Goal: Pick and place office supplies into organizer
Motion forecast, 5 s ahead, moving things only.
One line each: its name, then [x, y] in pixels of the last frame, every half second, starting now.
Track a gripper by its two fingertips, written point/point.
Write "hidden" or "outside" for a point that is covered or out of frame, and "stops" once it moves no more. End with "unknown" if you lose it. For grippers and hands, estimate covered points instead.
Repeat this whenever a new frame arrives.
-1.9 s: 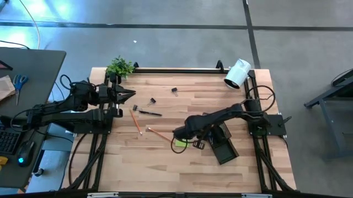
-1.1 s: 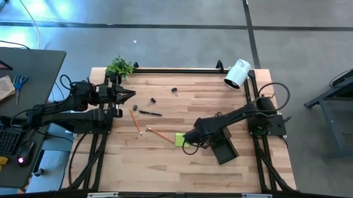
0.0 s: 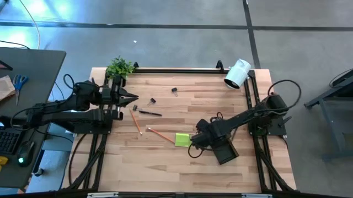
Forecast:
black pen: [150, 113] [150, 113] [150, 113] [150, 113] [150, 113] [151, 113] [152, 112] [158, 113] [163, 118] [167, 124] [170, 127]
robot's left gripper: [140, 96]/[140, 97] [155, 99]/[155, 100] [154, 104]/[154, 106] [147, 109]/[148, 114] [146, 111]/[147, 115] [147, 114]/[147, 115] [148, 113]/[148, 114] [155, 112]/[155, 113] [161, 121]/[161, 122] stops
robot's right gripper: [206, 135]/[210, 130] [194, 127]/[198, 122] [190, 122]/[193, 116] [182, 118]/[183, 113] [182, 119]/[182, 114] [182, 119]/[182, 113] [185, 122]/[185, 117] [198, 107]/[200, 102] [191, 113]/[192, 109] [177, 127]/[178, 121] [172, 131]/[172, 125]

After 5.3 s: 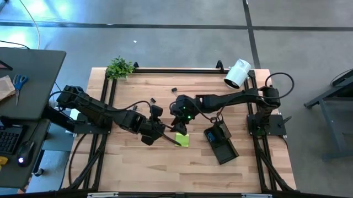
black pen: [170, 127] [169, 127] [171, 121] [174, 115] [194, 105] [212, 107] [218, 113] [218, 118] [220, 124] hidden hidden
robot's left gripper: [162, 124]/[162, 124] [163, 123]/[163, 123] [166, 125]/[165, 125] [164, 115]/[163, 121] [163, 119]/[162, 124] [164, 120]/[164, 123] [166, 114]/[166, 116] [166, 117]/[166, 118] [166, 117]/[166, 119] [160, 115]/[160, 116] [150, 117]/[150, 118]
robot's right gripper: [170, 131]/[171, 125] [170, 130]/[170, 126] [171, 128]/[171, 128] [177, 116]/[178, 116] [197, 106]/[198, 105] [216, 109]/[217, 108] [219, 117]/[219, 117] [218, 122]/[219, 121] [217, 123]/[221, 121] [213, 122]/[218, 117] [192, 122]/[195, 116]

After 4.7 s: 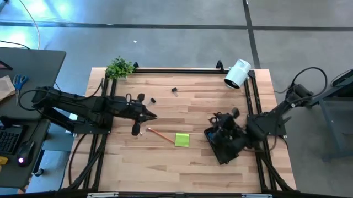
robot's left gripper: [157, 117]/[157, 118] [150, 117]/[150, 119] [150, 120]/[150, 120] [151, 109]/[151, 109] [146, 105]/[146, 105] [145, 107]/[145, 107] [143, 107]/[143, 107] [142, 106]/[142, 106] stops
robot's right gripper: [208, 119]/[212, 114] [182, 127]/[183, 121] [167, 138]/[168, 132] [161, 139]/[162, 134] [161, 137]/[162, 134] [162, 135]/[163, 134] [166, 126]/[166, 126] [161, 126]/[161, 126] [150, 133]/[150, 131] stops

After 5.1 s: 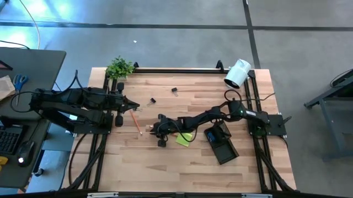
orange pencil: [164, 131] [164, 131] [167, 130] [168, 129] [168, 129] [166, 125] [165, 117] [186, 114] [216, 119] [218, 120] [217, 126]
robot's right gripper: [150, 134]/[150, 132] [150, 128]/[150, 127] [159, 128]/[160, 126] [161, 129]/[161, 128] [159, 127]/[159, 126] [155, 121]/[156, 121] [153, 114]/[153, 114] [180, 108]/[181, 107] [210, 111]/[211, 110] stops

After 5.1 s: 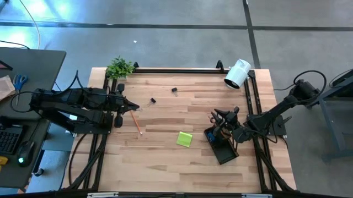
robot's right gripper: [211, 112]/[213, 110] [207, 115]/[210, 112] [204, 115]/[206, 111] [205, 120]/[207, 116] [206, 118]/[208, 114] [207, 119]/[209, 115] [207, 118]/[209, 115] [208, 116]/[208, 116] [210, 115]/[211, 114] [214, 117]/[215, 116] [207, 114]/[211, 110]

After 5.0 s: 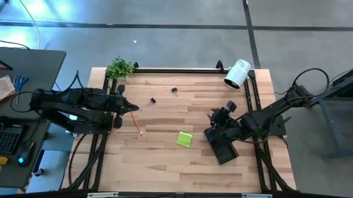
robot's left gripper: [139, 108]/[139, 109] [137, 104]/[137, 104] [144, 100]/[144, 100] [155, 96]/[155, 96] [155, 92]/[157, 95] [155, 96]/[158, 100] [150, 97]/[154, 101] [149, 98]/[152, 102] [151, 100]/[153, 104] [155, 103]/[156, 107] [153, 103]/[154, 107]
robot's right gripper: [207, 114]/[211, 110] [188, 120]/[190, 115] [177, 108]/[179, 103] [180, 100]/[182, 95] [178, 104]/[180, 99] [180, 101]/[182, 96] [181, 99]/[184, 94] [182, 99]/[185, 94] [183, 99]/[185, 94] stops

